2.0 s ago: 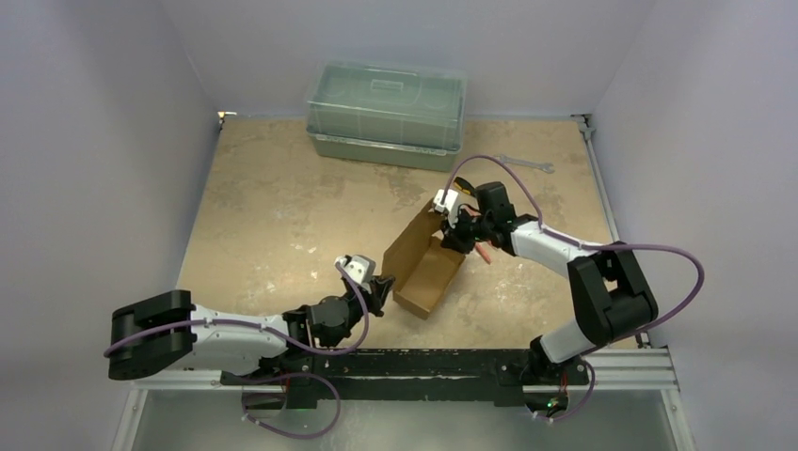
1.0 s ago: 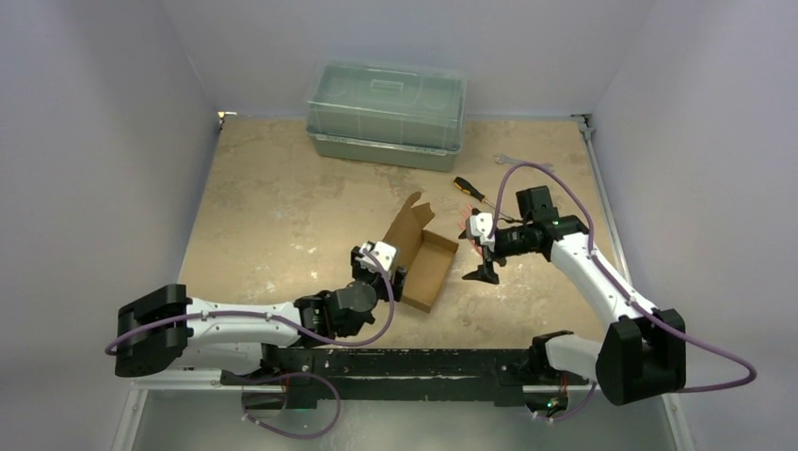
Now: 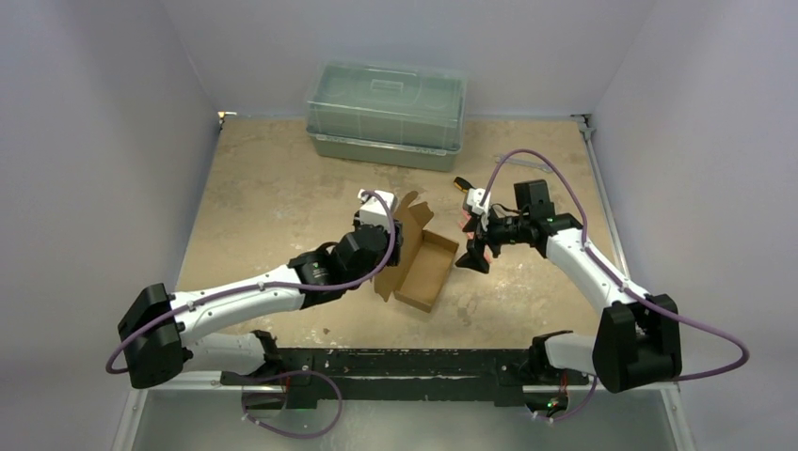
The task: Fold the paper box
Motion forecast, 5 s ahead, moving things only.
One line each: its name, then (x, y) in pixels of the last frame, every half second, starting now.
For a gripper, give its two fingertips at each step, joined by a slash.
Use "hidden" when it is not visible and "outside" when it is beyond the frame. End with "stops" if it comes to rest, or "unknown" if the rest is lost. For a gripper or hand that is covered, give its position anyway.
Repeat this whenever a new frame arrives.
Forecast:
robot's left gripper: (384, 232)/(401, 237) (395, 231)/(397, 231) (400, 227)/(401, 228) (406, 227)/(407, 228) (409, 227)/(411, 228) (414, 226)/(415, 227) (411, 223)/(412, 224) (410, 221)/(411, 222) (413, 218)/(414, 219) (418, 220)/(418, 221) (422, 220)/(423, 222)
robot's right gripper: (456, 263)/(462, 231) (452, 249)/(462, 221) (443, 235)/(448, 225) (440, 240)/(441, 239) (440, 237)/(440, 237) (439, 239)/(439, 239) (444, 242)/(444, 240) (452, 241)/(453, 239) (463, 239)/(471, 204) (463, 237)/(469, 202) (461, 226)/(460, 189)

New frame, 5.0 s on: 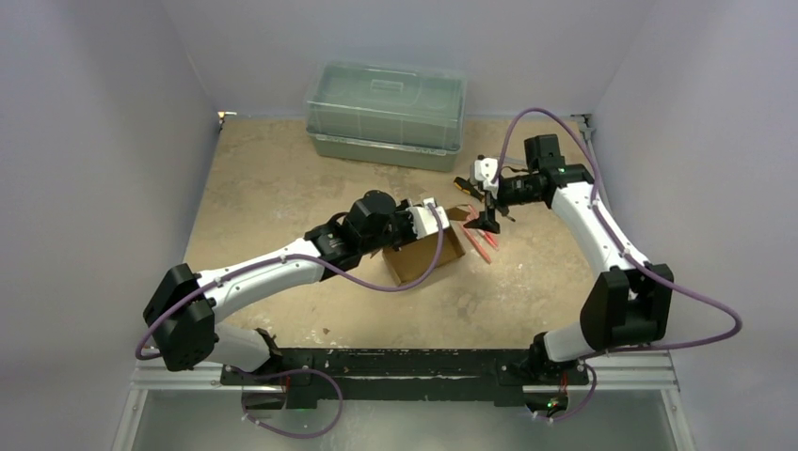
brown cardboard box: (423, 247) (428, 250) (430, 255) (431, 270) (431, 273) (432, 276) (434, 279) (436, 282) (439, 286) (438, 281) (434, 274)
robot's left gripper: (422, 220)/(422, 222) (428, 224)/(428, 226) (424, 220)/(429, 230) (347, 230)/(357, 233) (362, 263)/(369, 265) (382, 272)/(388, 276) (389, 268)/(396, 273) (397, 265)/(403, 272) (406, 274)/(406, 276) (405, 274)/(406, 276) (400, 269)/(401, 270)
robot's right gripper: (463, 225)/(462, 188) (448, 229)/(446, 210) (448, 229)/(448, 228) (450, 243)/(450, 242) (450, 243)/(450, 243) (450, 243)/(450, 243) (451, 245)/(451, 245) (452, 252)/(452, 251) (453, 253)/(453, 253) (454, 261)/(449, 245) (475, 235)/(477, 212)

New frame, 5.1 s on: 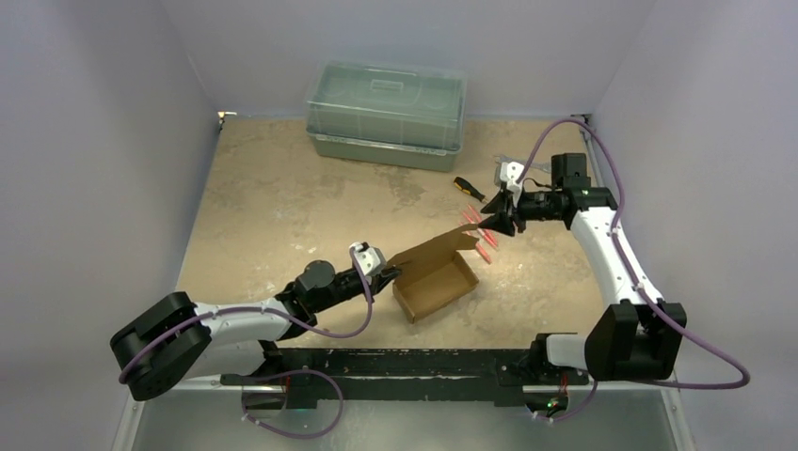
brown cardboard box: (433, 273) (432, 273) (432, 273) (431, 272) (434, 269) (435, 264) (433, 263) (429, 263) (426, 259) (424, 256) (421, 254)
robot's left gripper: (400, 268)/(401, 270) (399, 269)/(399, 271) (398, 269)/(399, 271) (398, 269)/(399, 271) (402, 270)/(402, 271) (406, 268)/(406, 269) (402, 263)/(403, 264) (393, 250)/(405, 266) (387, 241)/(402, 257) (386, 216)/(409, 235) (375, 200)/(397, 210)
robot's right gripper: (478, 224)/(480, 212) (479, 225)/(479, 224) (466, 244)/(466, 244) (459, 247)/(459, 247) (454, 246)/(454, 243) (447, 234)/(448, 233) (449, 228)/(450, 225) (455, 243)/(455, 240) (458, 249)/(458, 246) (465, 252)/(465, 248) (470, 241)/(470, 240)

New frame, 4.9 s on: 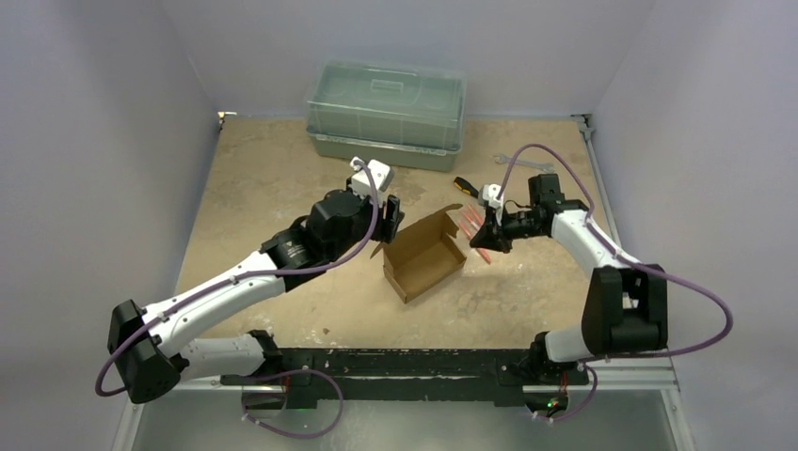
robot's left gripper: (381, 201)/(402, 212) (334, 234)/(365, 245) (335, 222)/(370, 233) (336, 215)/(370, 214) (352, 217)/(366, 211) (366, 219)/(368, 218) (373, 215)/(374, 215) (378, 219)/(378, 220) (385, 226)/(386, 227) (390, 231)/(391, 232) (392, 236)/(392, 237)
robot's right gripper: (469, 244)/(469, 243) (468, 220)/(468, 219) (457, 223)/(458, 222) (454, 228)/(454, 226) (454, 229)/(455, 227) (454, 230)/(455, 229) (469, 224)/(470, 222) (469, 223)/(470, 220) (467, 211)/(467, 211) (456, 217)/(456, 216) (449, 226)/(449, 226)

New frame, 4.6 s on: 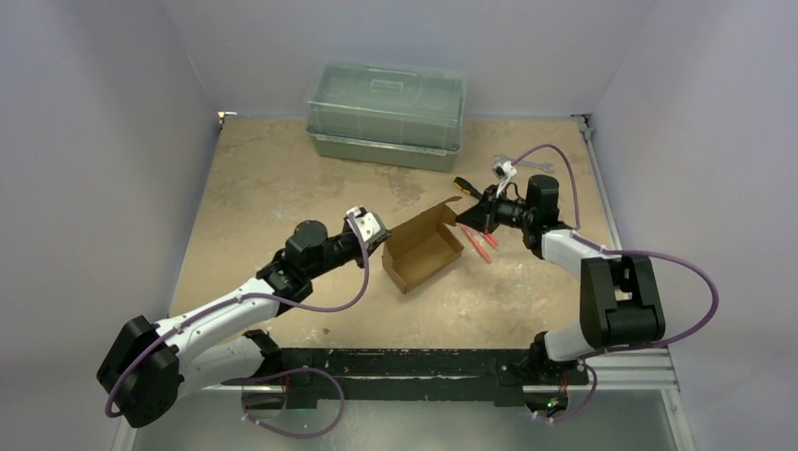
robot's right gripper: (456, 217)/(456, 217) (449, 227)/(449, 227) (456, 217)/(460, 211) (443, 223)/(449, 215) (446, 222)/(449, 220) (450, 221)/(451, 220) (451, 224)/(454, 221) (469, 222)/(477, 207) (449, 229)/(441, 192) (431, 230)/(425, 214) (427, 220)/(427, 218)

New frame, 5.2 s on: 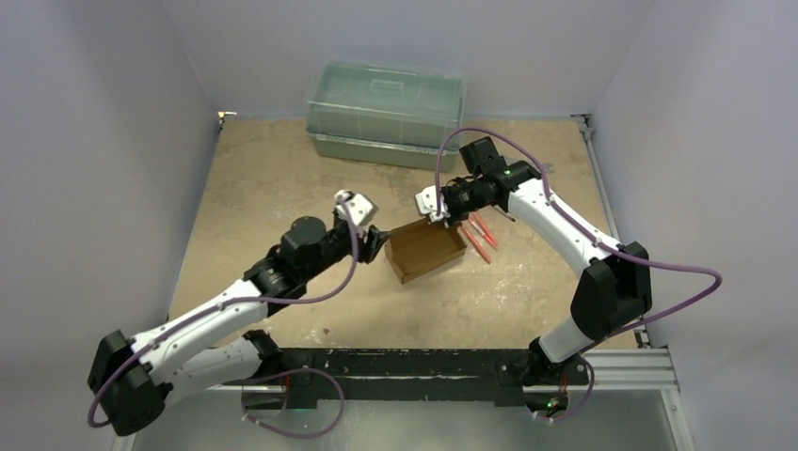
robot's left gripper: (375, 217)/(390, 232) (356, 262)/(367, 263) (376, 264)/(385, 264) (383, 257)/(390, 256) (390, 253)/(392, 252) (391, 256)/(392, 256) (373, 257)/(376, 256) (368, 241)/(378, 241) (405, 244)/(414, 247) stops
robot's right gripper: (427, 219)/(426, 217) (426, 219)/(426, 218) (427, 220)/(426, 219) (426, 221)/(425, 220) (426, 222)/(425, 221) (429, 230)/(429, 229) (432, 237)/(431, 236) (439, 266)/(434, 254) (444, 281)/(437, 261) (443, 272)/(440, 262) (448, 250)/(448, 249)

